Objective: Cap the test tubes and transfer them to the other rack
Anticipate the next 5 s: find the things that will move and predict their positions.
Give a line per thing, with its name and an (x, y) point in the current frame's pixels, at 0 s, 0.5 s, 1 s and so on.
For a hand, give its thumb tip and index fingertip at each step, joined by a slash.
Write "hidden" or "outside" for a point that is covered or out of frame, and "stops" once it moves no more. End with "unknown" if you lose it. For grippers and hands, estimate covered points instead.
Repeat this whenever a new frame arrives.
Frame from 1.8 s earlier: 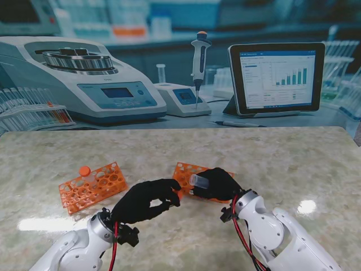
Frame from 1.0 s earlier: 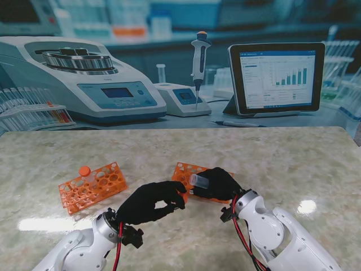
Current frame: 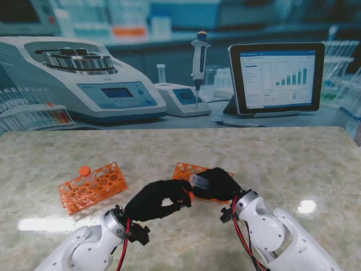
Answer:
orange tube cap: (190, 195) (188, 193) (188, 189) (189, 185) (190, 185) (192, 185) (193, 185) (194, 184) stops
left black-gloved robot hand: (183, 205)/(192, 190) (182, 203)/(190, 188) (182, 199)/(190, 184) (183, 195)/(191, 180) (186, 195)/(193, 179) (188, 195)/(195, 179) (189, 194)/(196, 178) (190, 193)/(196, 176) (191, 192)/(197, 176) (192, 192)/(199, 182) (193, 193)/(201, 184)

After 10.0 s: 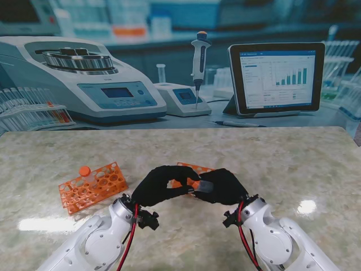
left black-gloved robot hand: (193, 190)/(200, 179) (193, 188)/(200, 179) (192, 185)/(199, 179) (193, 182)/(199, 176) (193, 182)/(199, 172) (193, 185)/(200, 170) (194, 189)/(201, 171) (196, 190)/(202, 173) stops

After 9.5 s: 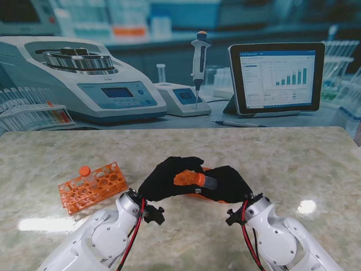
left black-gloved robot hand: (200, 190)/(204, 173) (201, 191)/(204, 173) (200, 191)/(206, 174) (199, 191)/(208, 175) (196, 190)/(209, 179) (194, 191)/(209, 183) (198, 195)/(209, 182) (200, 192)/(211, 176) (199, 188)/(209, 167) (196, 188)/(205, 163) (197, 193)/(204, 166)

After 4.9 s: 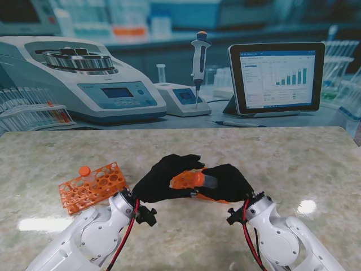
left black-gloved robot hand: (197, 194)/(204, 165) (199, 191)/(206, 168) (201, 189)/(206, 169) (201, 189)/(206, 170) (200, 190)/(205, 170) (200, 190)/(205, 170) (201, 190)/(206, 170) (201, 189)/(207, 170) (198, 188)/(207, 171) (195, 184)/(206, 168) (193, 179)/(205, 161)

